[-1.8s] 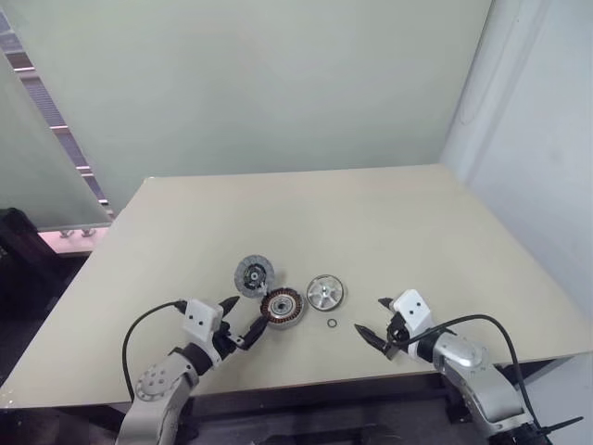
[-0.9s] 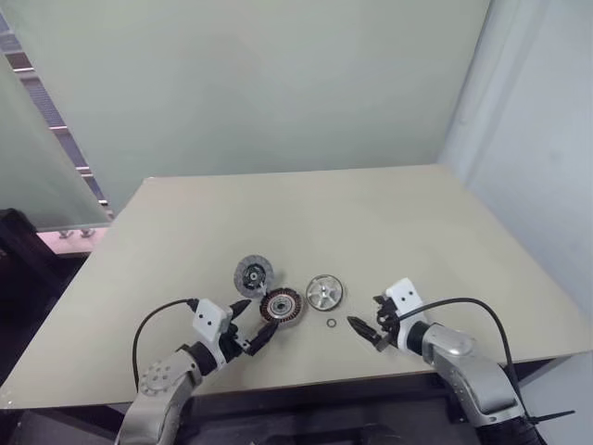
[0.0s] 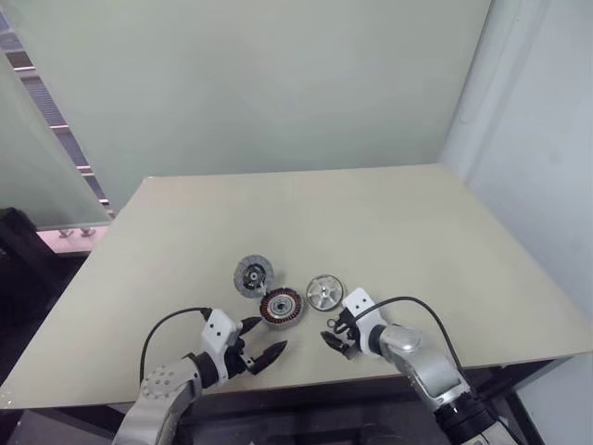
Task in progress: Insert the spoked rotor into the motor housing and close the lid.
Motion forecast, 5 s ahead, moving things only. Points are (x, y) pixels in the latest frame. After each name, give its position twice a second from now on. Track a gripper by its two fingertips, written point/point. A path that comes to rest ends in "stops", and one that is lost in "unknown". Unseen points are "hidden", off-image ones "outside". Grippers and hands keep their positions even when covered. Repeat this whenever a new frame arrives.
small black ring washer: (332, 323) (332, 323) (331, 320) (317, 306) (291, 296) (281, 304) stops
left gripper: (262, 318)/(287, 341) (262, 319)/(287, 342) (259, 316)/(285, 339) (247, 311)/(274, 332) (236, 314)/(264, 332) (238, 320)/(266, 340) (237, 323)/(263, 344) (233, 321)/(261, 342) (232, 320)/(260, 341) (235, 318)/(262, 339) (237, 316)/(264, 338)
right gripper: (321, 332)/(340, 315) (326, 328)/(335, 318) (329, 322)/(332, 317) (315, 307)/(319, 302) (289, 298)/(293, 293) (278, 305)/(283, 301) stops

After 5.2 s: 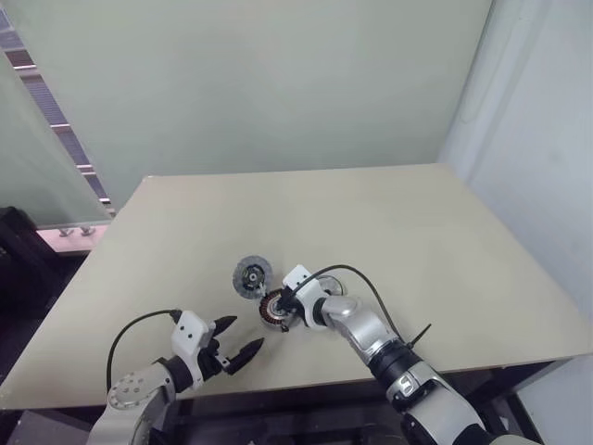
right gripper: (278, 307)/(281, 304) (278, 310)/(281, 307) (277, 311)/(280, 308) (275, 312)/(277, 310) (274, 313)/(276, 310) (274, 314)/(277, 311) (276, 309)/(281, 304) (279, 289)/(297, 274) (302, 281)/(323, 269) (315, 286)/(327, 283) (327, 291)/(332, 297)

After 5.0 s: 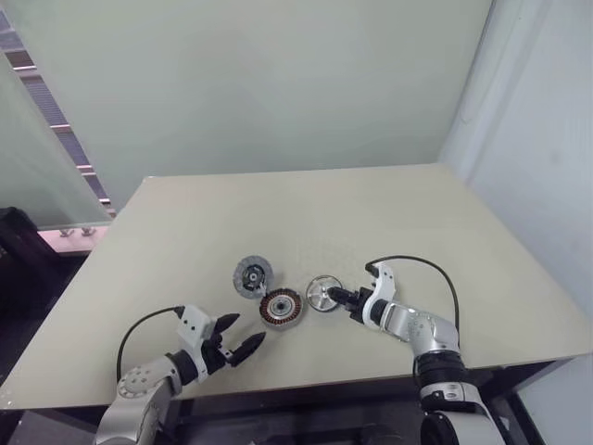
silver spoked rotor: (325, 293) (322, 287) (317, 273) (293, 293) (285, 300) (279, 303) (275, 304) (275, 308) (275, 313) stops
round grey motor lid: (252, 277) (252, 277) (252, 277) (252, 277) (252, 277) (245, 280) (241, 282) (242, 285) (243, 289) (235, 298) (235, 298)
left gripper: (240, 314)/(266, 332) (240, 313)/(266, 331) (240, 311)/(267, 328) (230, 312)/(257, 329) (228, 317)/(255, 334) stops
right gripper: (327, 291)/(332, 297) (333, 290)/(336, 294) (328, 278)/(332, 283) (306, 295)/(309, 299) (296, 302)/(299, 306) (287, 303)/(290, 307) (282, 303)/(286, 306) (275, 300)/(279, 304) (267, 297)/(273, 302) (268, 296)/(281, 295) (263, 300)/(283, 291)

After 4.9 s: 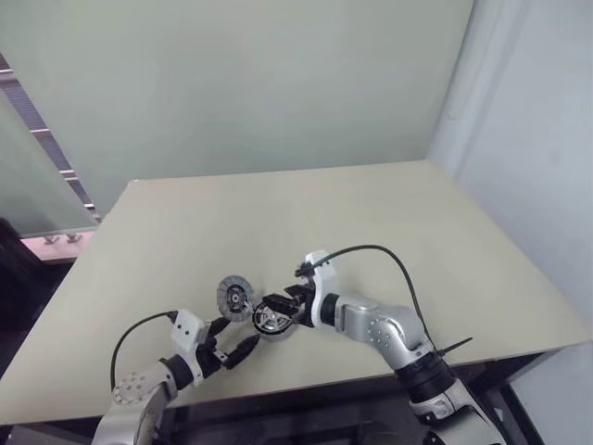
silver spoked rotor: (274, 316) (274, 316) (273, 316) (272, 316) (274, 316) (274, 316) (277, 315) (278, 315) (279, 314) (292, 314) (298, 318)
motor housing with copper coils: (275, 319) (275, 319) (274, 319) (273, 319) (275, 319) (274, 319) (278, 318) (278, 318) (279, 317) (292, 316) (298, 320)
round grey motor lid: (235, 298) (235, 298) (235, 298) (234, 299) (237, 298) (236, 298) (240, 296) (240, 296) (241, 295) (273, 282) (298, 278)
left gripper: (231, 318)/(259, 335) (231, 321)/(259, 337) (231, 323)/(259, 340) (230, 326)/(258, 343) (231, 323)/(258, 341) (235, 320)/(264, 337) (236, 326)/(261, 345) (241, 337)/(263, 359) (242, 338)/(264, 361) (246, 335)/(268, 357) (253, 332)/(275, 355)
right gripper: (262, 299)/(284, 289) (265, 305)/(281, 297) (268, 312)/(278, 304) (267, 323)/(271, 316) (275, 313)/(285, 303) (299, 333)/(303, 316) (285, 326)/(290, 310) (285, 328)/(288, 309) (288, 330)/(284, 306) (293, 333)/(294, 301) (288, 334)/(306, 305)

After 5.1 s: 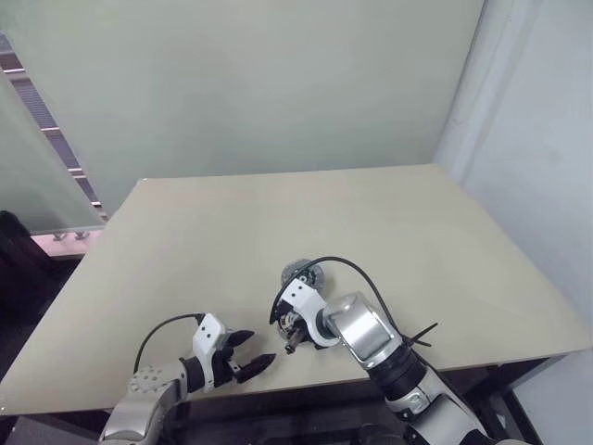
round grey motor lid: (303, 277) (300, 279) (300, 279) (299, 280) (305, 281) (327, 284) (342, 294) hidden (343, 300) (337, 302) (314, 311)
left gripper: (255, 332)/(276, 354) (255, 337)/(276, 360) (255, 334)/(276, 356) (253, 334)/(275, 356) (251, 338)/(273, 361) (251, 338)/(273, 360) (252, 337)/(274, 359) (252, 335)/(274, 357) (255, 324)/(277, 347) (258, 318)/(274, 335) (260, 320)/(262, 322)
right gripper: (286, 335)/(309, 306) (281, 344)/(309, 309) (286, 350)/(300, 308) (321, 361)/(306, 317) (316, 351)/(301, 313) (306, 341)/(304, 304) (294, 337)/(312, 303) (279, 334)/(302, 297) (327, 271)/(347, 245) (372, 274)/(387, 252) (317, 303)/(333, 283)

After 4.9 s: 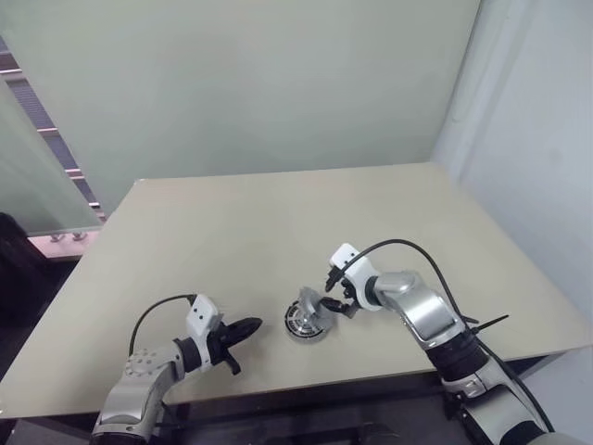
round grey motor lid: (315, 309) (308, 319) stops
left gripper: (260, 320)/(262, 322) (259, 320)/(260, 323) (258, 321)/(260, 323) (257, 321)/(259, 323) (258, 321)/(259, 324) (261, 319)/(262, 321) (263, 318)/(264, 321) (267, 317)/(268, 320) (273, 313)/(274, 316) (287, 316)/(288, 319) (291, 314)/(292, 317)
right gripper: (321, 300)/(336, 280) (305, 315)/(319, 293) (303, 320)/(315, 295) (301, 324)/(311, 298) (298, 326)/(308, 299) (294, 324)/(307, 299) stops

